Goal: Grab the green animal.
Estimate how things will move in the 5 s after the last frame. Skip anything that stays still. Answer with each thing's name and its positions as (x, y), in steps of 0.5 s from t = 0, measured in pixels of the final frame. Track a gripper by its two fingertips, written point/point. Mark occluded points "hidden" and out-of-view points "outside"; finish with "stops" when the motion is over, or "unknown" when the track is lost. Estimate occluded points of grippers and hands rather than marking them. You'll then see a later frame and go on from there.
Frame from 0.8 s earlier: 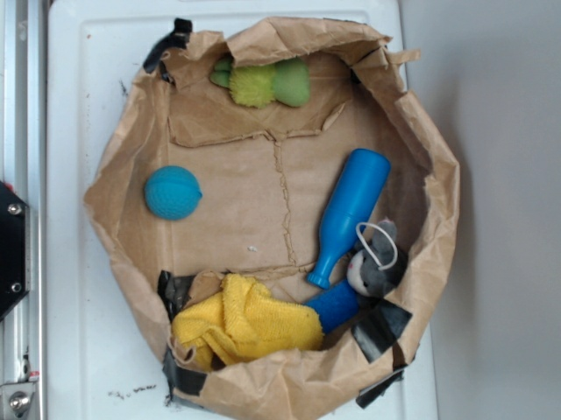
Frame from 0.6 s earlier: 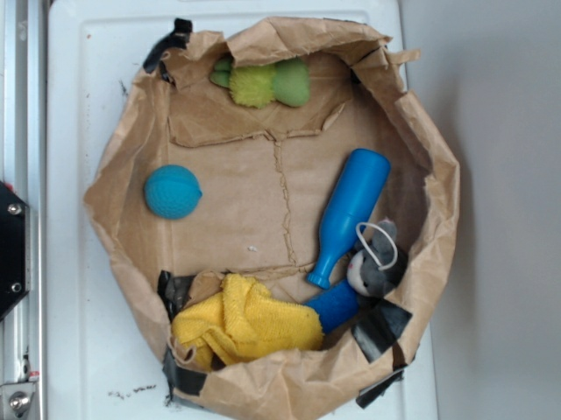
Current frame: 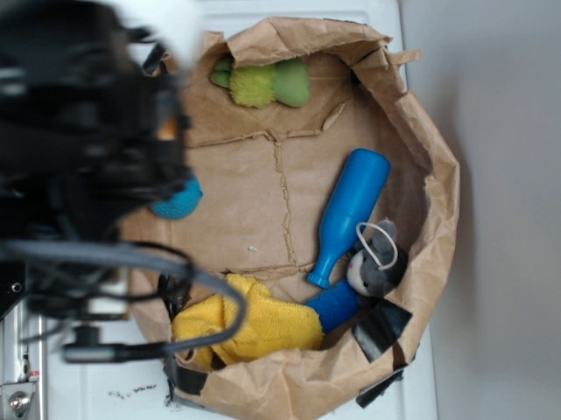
robot's right gripper: (118, 176)/(102, 309) (208, 161)/(185, 282) (233, 161)/(219, 277) (299, 177)/(289, 272) (276, 133)/(270, 219) (276, 123)/(273, 206) (279, 103)/(276, 186) (268, 98)/(266, 177) (288, 101)/(285, 175) (292, 108)/(285, 183) (287, 85)/(280, 165)

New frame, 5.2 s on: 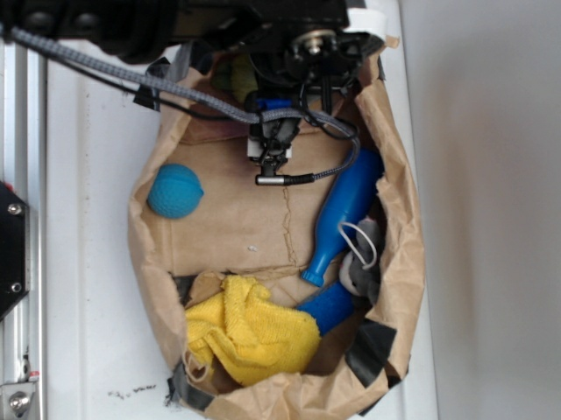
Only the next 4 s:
green plush animal: (262, 82) (262, 82) (262, 82) (262, 82) hidden hidden hidden hidden (212, 156)
robot's right gripper: (287, 84)/(280, 164) (289, 78)/(280, 157) (292, 72)/(280, 150) (296, 77)/(282, 153) (305, 78)/(290, 149) (305, 88)/(291, 142) (303, 92)/(290, 141) (273, 123)/(256, 174) (264, 170)/(244, 231)

